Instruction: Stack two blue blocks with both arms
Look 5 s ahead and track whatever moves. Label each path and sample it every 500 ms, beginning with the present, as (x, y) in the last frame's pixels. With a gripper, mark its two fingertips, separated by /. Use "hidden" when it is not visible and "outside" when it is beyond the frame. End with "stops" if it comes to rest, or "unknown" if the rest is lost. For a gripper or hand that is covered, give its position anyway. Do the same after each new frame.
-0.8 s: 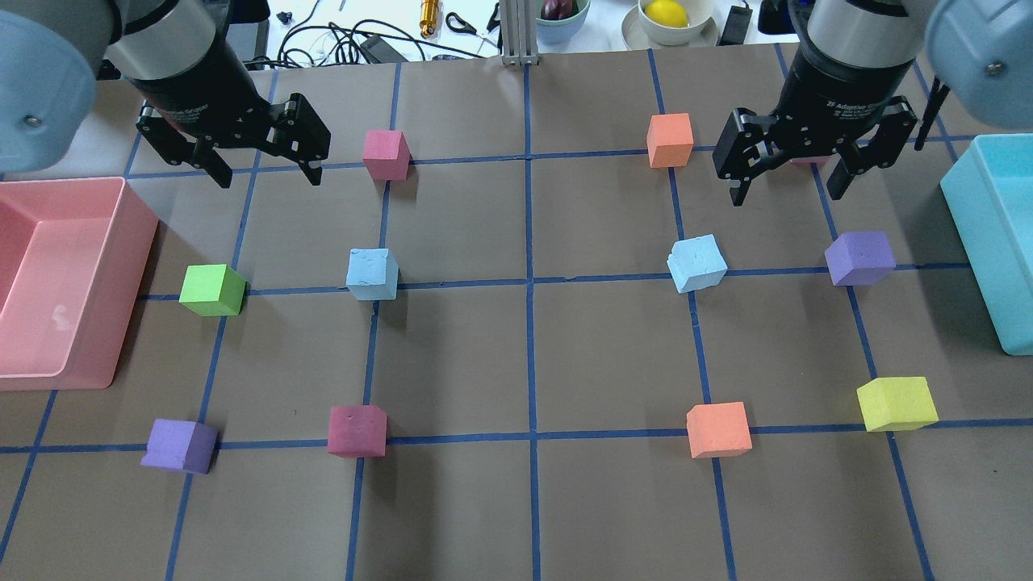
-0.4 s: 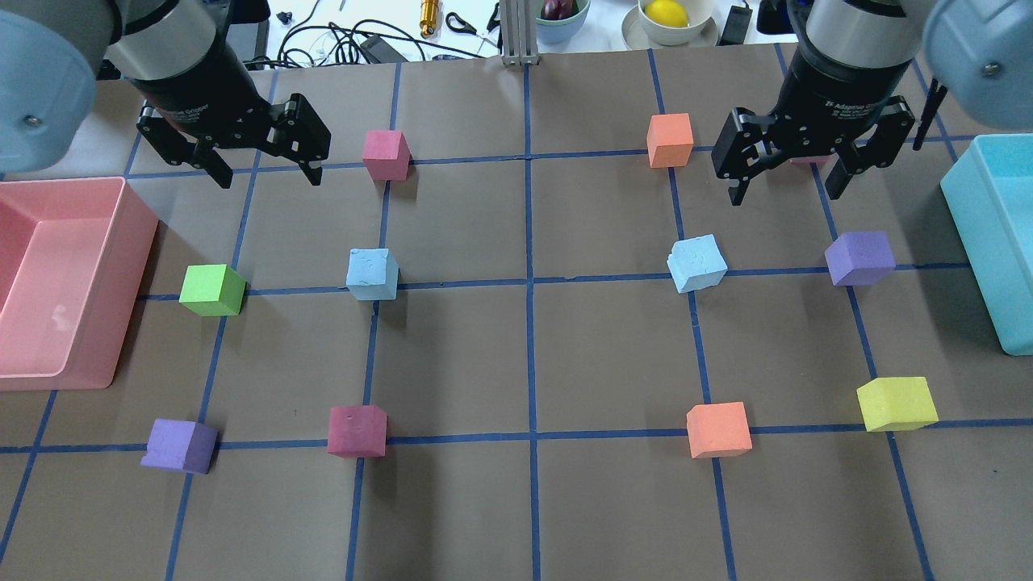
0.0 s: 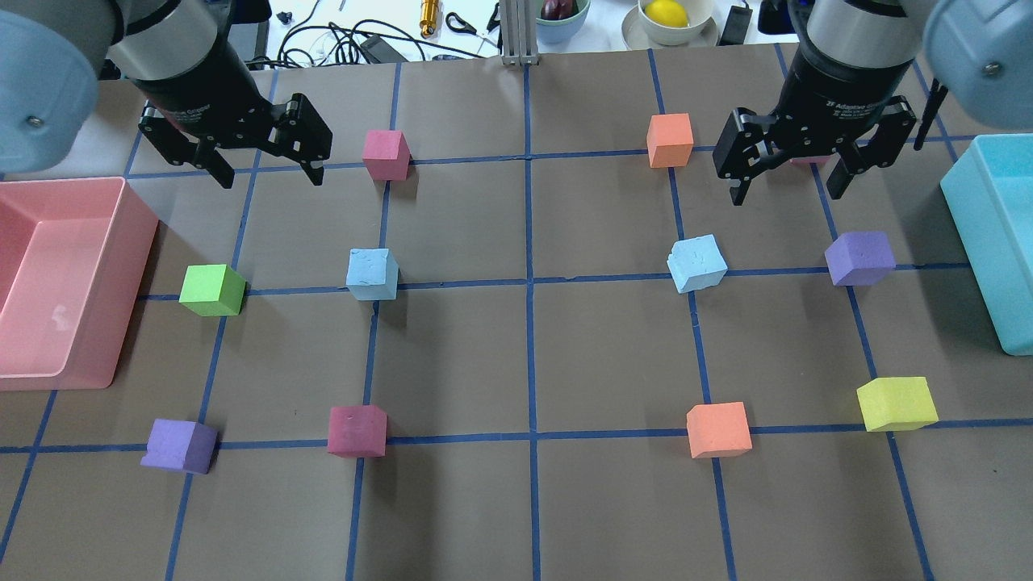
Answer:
light blue block: (373, 274) (373, 274) (373, 274) (373, 274) (373, 274) (373, 274) (373, 274) (375, 276) (376, 274) (372, 255) (364, 216)
light blue block: (697, 263) (697, 263) (697, 263) (697, 263) (697, 263) (697, 263) (689, 229) (624, 182) (557, 151) (530, 156) (523, 165)
robot's left gripper: (241, 184)/(321, 180) (257, 177)/(334, 174) (297, 188)/(365, 191) (316, 227)/(378, 230) (336, 263)/(393, 257) (346, 267)/(401, 260) (346, 277)/(401, 270) (351, 285)/(402, 278) (360, 282)/(393, 278) (356, 258)/(386, 255) (348, 221)/(378, 218)
robot's right gripper: (740, 198)/(828, 192) (737, 214)/(824, 208) (716, 220)/(789, 214) (687, 241)/(747, 227) (677, 259)/(732, 245) (685, 266)/(720, 258) (673, 217)/(707, 213) (593, 152)/(625, 153) (540, 145)/(568, 148) (519, 156)/(546, 158) (515, 165)/(542, 167)

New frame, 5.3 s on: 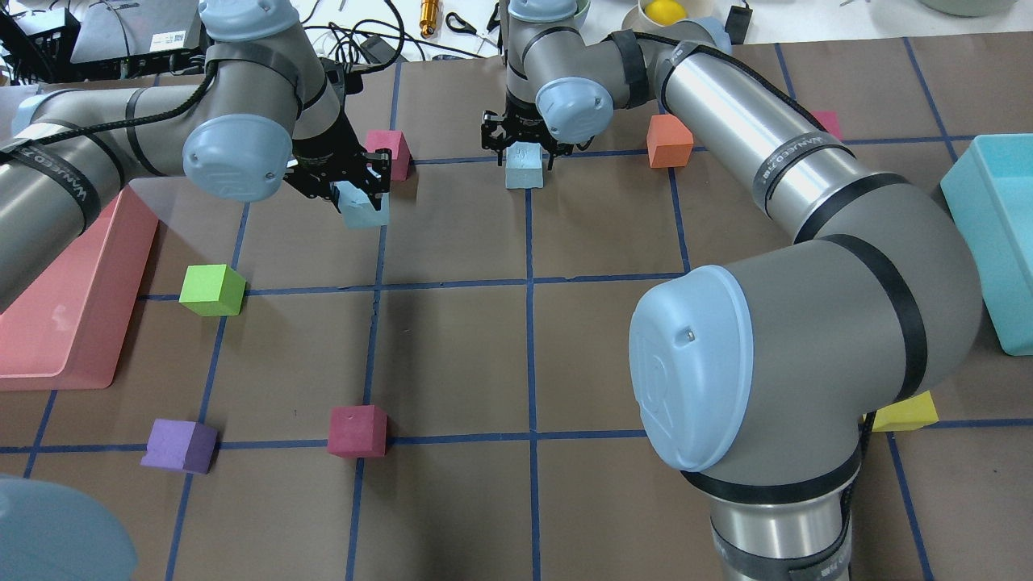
light blue block: (363, 203) (362, 189) (410, 150) (464, 120) (511, 119) (521, 134) (521, 144) stops
robot's left gripper: (346, 208)/(377, 205) (346, 187)/(377, 185) (388, 151)/(420, 150) (448, 119)/(479, 116) (497, 126)/(527, 123) (506, 140)/(535, 138) (506, 150)/(535, 148) (488, 127)/(545, 123) (389, 71)/(454, 71) (270, 85)/(352, 89) (205, 169)/(286, 172)
robot's right gripper: (507, 161)/(549, 165) (520, 138)/(575, 144) (625, 113)/(693, 117) (700, 166)/(779, 167) (714, 170)/(796, 172) (720, 198)/(804, 200) (721, 205)/(805, 207) stops

